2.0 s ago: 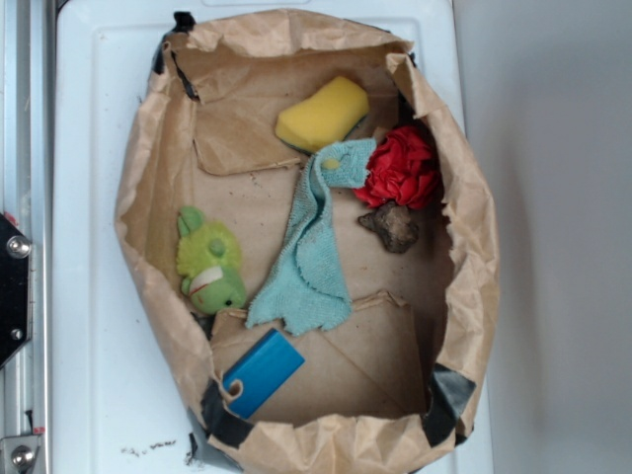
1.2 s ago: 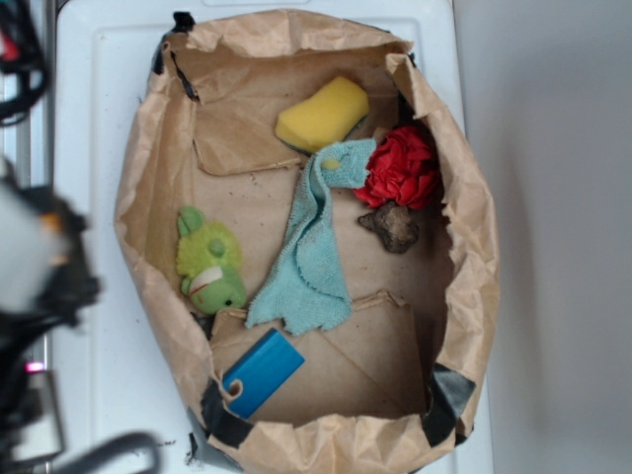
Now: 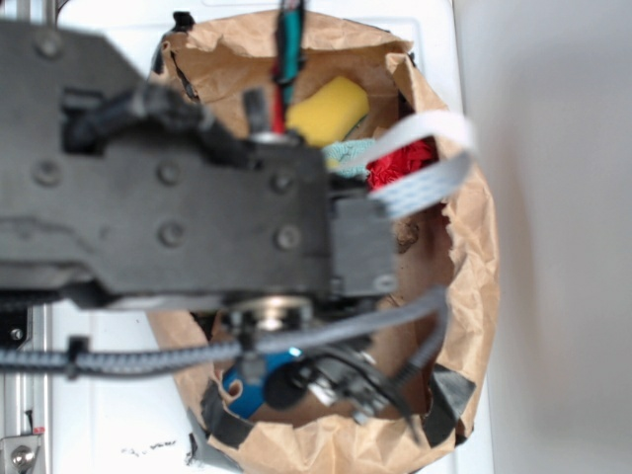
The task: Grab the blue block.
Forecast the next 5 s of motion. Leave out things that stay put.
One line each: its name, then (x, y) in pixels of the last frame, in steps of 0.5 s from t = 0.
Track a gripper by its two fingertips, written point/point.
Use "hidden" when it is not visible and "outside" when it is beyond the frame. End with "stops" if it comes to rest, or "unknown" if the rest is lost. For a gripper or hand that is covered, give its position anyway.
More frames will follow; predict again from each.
robot's right gripper: (299, 243)/(378, 325) (283, 240)/(362, 318) (291, 233)/(366, 305) (313, 230)/(385, 298) (235, 257)/(306, 326) (304, 265)/(379, 332) (284, 293)/(357, 360) (287, 319)/(356, 391) (287, 319)/(356, 391) (289, 339)/(359, 408) (318, 357)/(384, 425)

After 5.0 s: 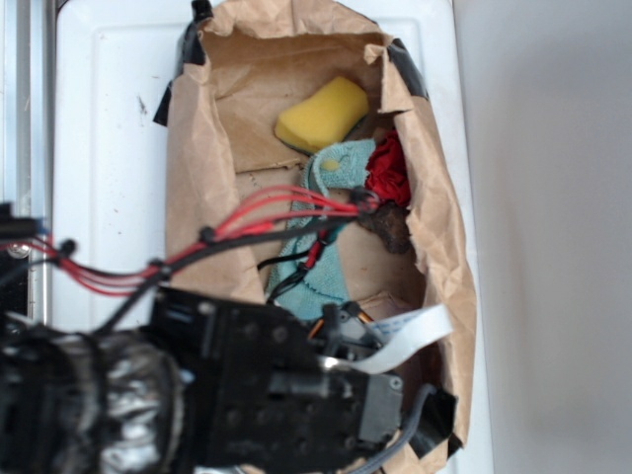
robot's right gripper: (318, 357)/(384, 425) (349, 347)/(412, 411) (352, 343)/(412, 410) (355, 350)/(416, 418) (354, 334)/(415, 403) (351, 324)/(416, 391) (330, 309)/(398, 384) (287, 307)/(345, 384) (295, 341)/(344, 423) (304, 367)/(349, 448) (322, 381)/(362, 450)

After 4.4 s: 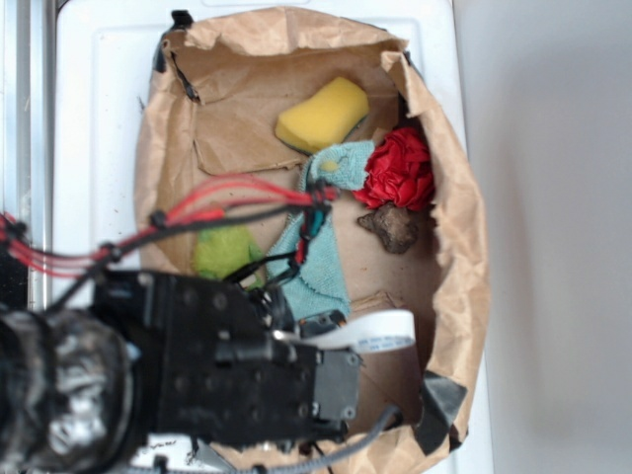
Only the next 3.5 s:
blue block: hidden hidden hidden hidden (325, 322) (332, 316) (314, 286) (289, 251)
robot's right gripper: (302, 361)/(348, 443) (320, 378)/(363, 454) (327, 389)/(361, 446) (319, 379)/(353, 436) (366, 278)/(396, 339) (413, 251)/(436, 326) (432, 218)/(441, 305) (427, 174)/(435, 271)

